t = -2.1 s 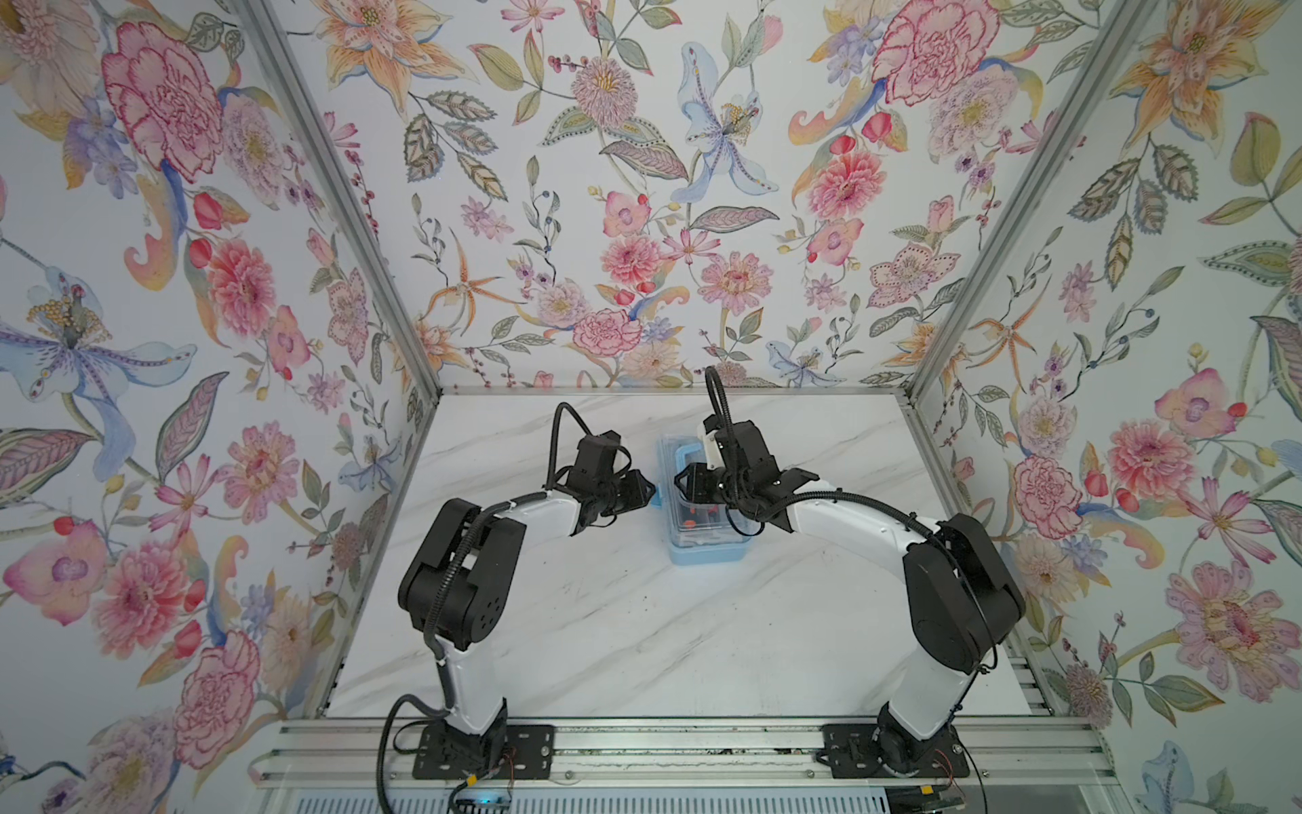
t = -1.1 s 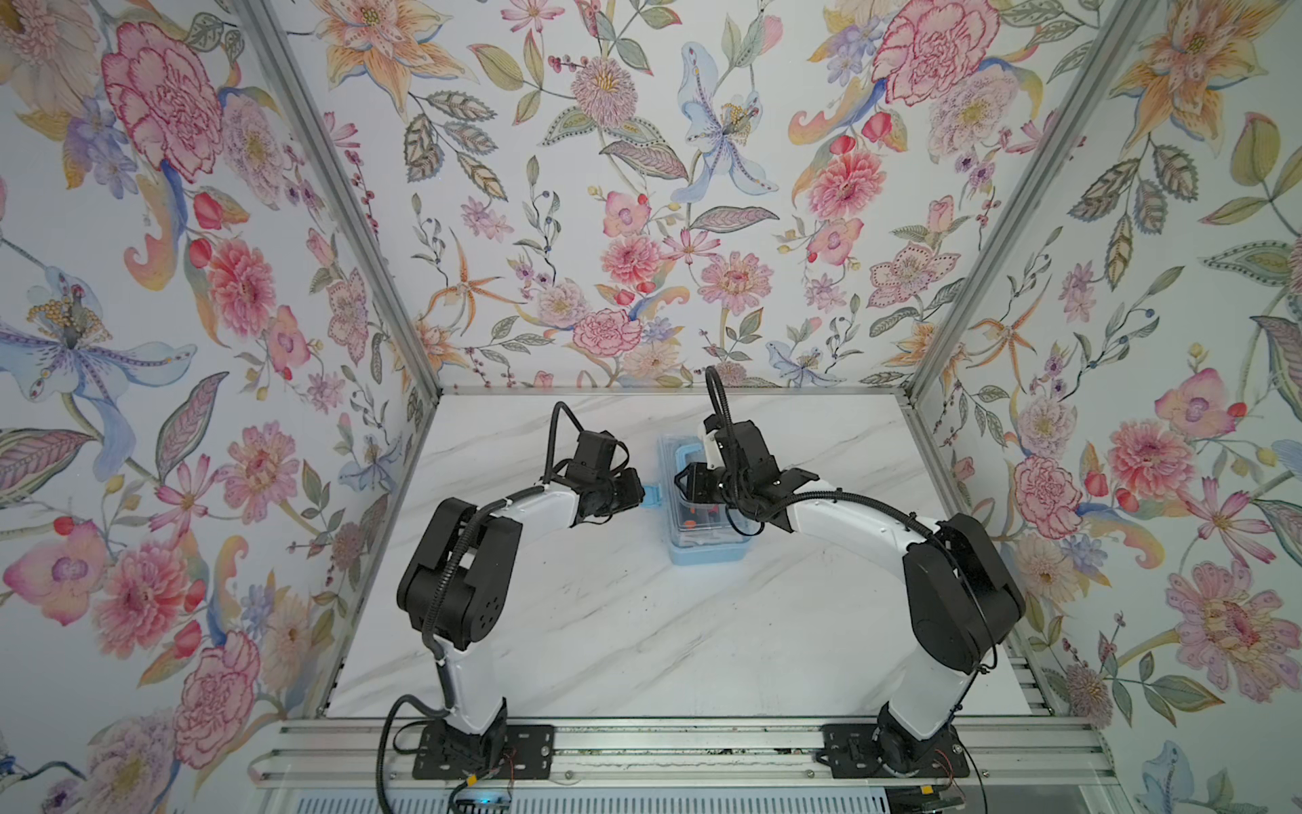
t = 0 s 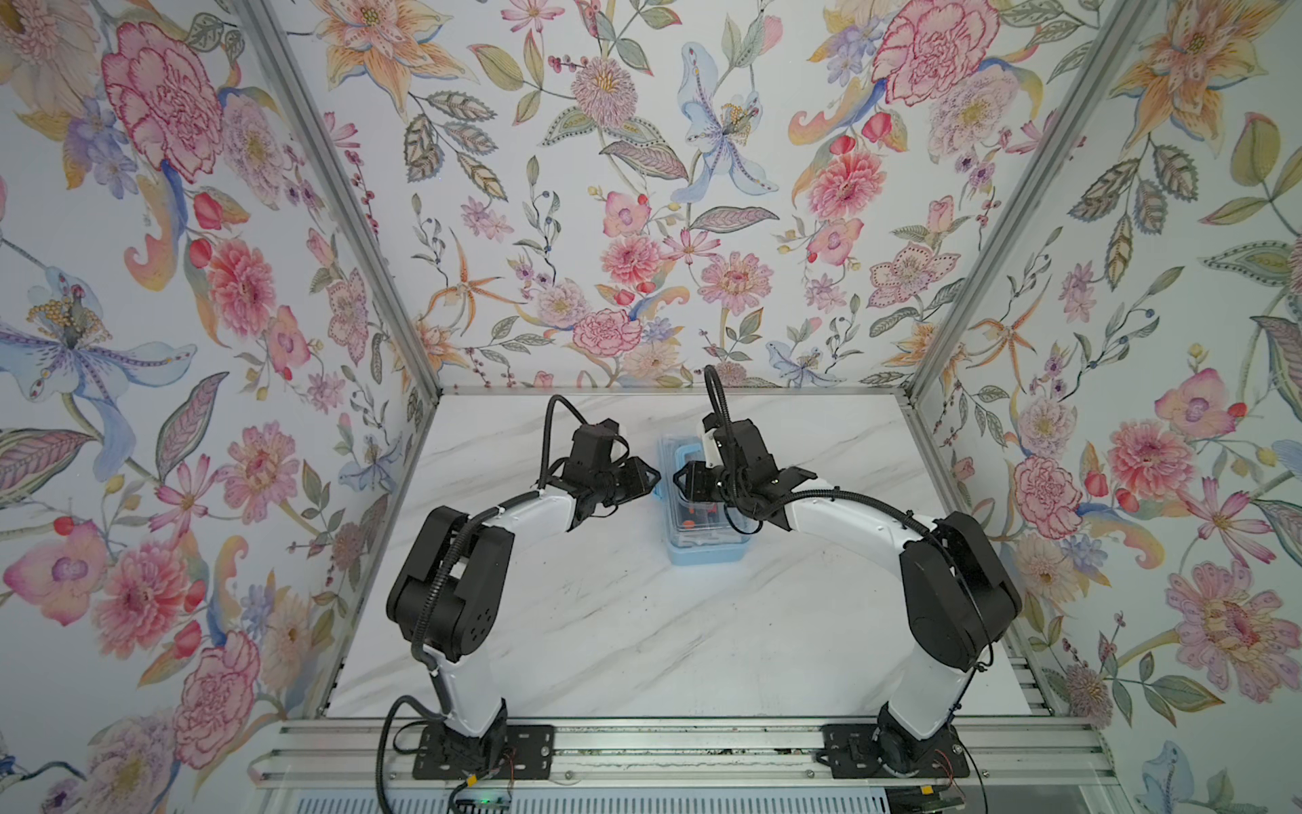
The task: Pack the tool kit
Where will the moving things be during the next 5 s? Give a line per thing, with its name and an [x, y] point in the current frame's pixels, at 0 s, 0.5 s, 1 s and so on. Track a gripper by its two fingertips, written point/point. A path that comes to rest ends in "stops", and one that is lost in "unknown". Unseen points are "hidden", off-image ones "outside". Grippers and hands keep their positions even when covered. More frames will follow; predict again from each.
robot's left gripper: [651, 481]/[661, 476] [656, 479]/[665, 475] [657, 481]/[665, 477] [657, 482]/[665, 478] [657, 484]/[666, 480] [659, 490]/[667, 487] [661, 490]/[666, 486] [638, 485]/[664, 474] [587, 444]/[632, 437] [543, 478]/[598, 489] [449, 518]/[508, 506]
robot's right gripper: [673, 479]/[686, 480] [672, 479]/[686, 480] [673, 479]/[686, 480] [673, 479]/[686, 480] [672, 479]/[685, 480] [673, 478]/[686, 479] [674, 477]/[686, 479] [679, 472]/[689, 474] [726, 430]/[770, 429] [778, 486]/[835, 477] [806, 488]/[865, 483]

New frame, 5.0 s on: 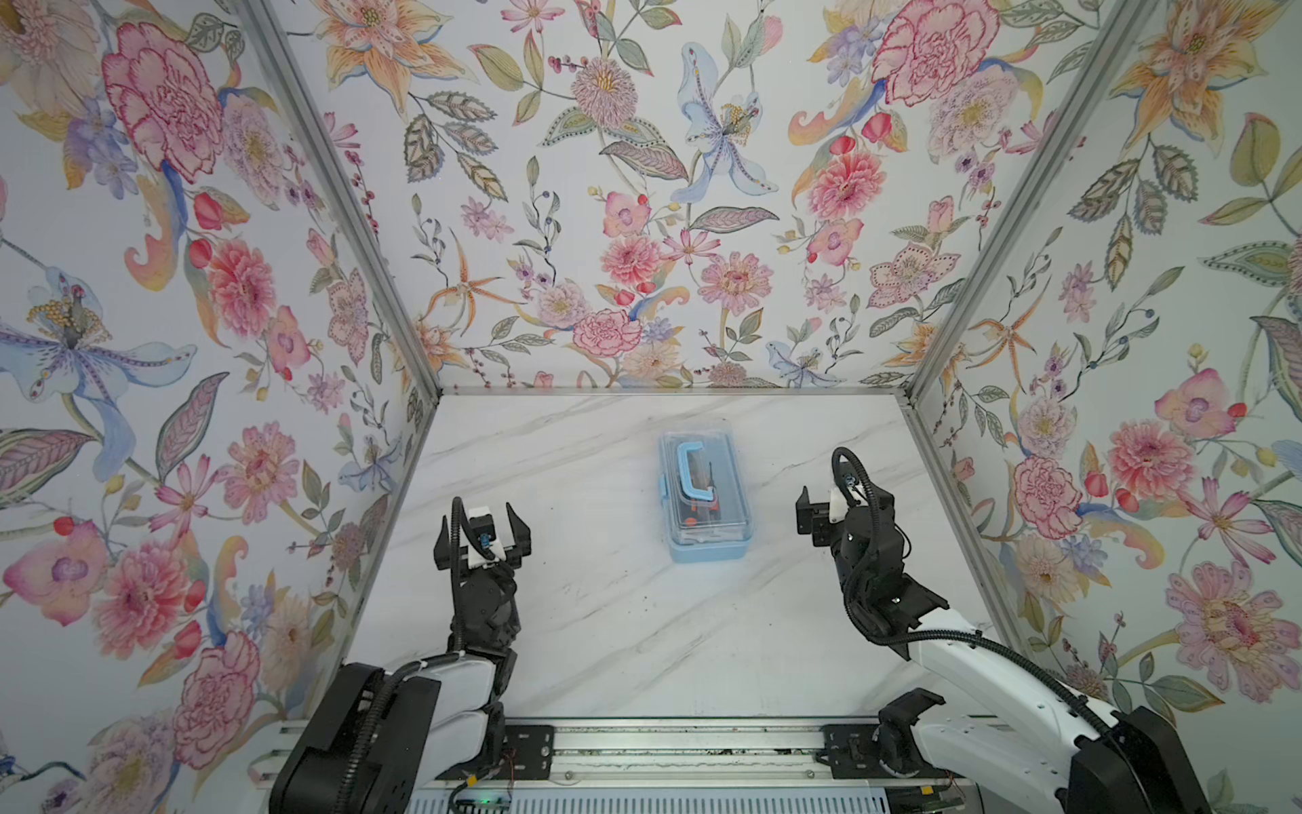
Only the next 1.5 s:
robot's right gripper: [806, 488]/[865, 483] [824, 498]/[881, 496] [836, 512]/[888, 515] [829, 502]/[880, 503]

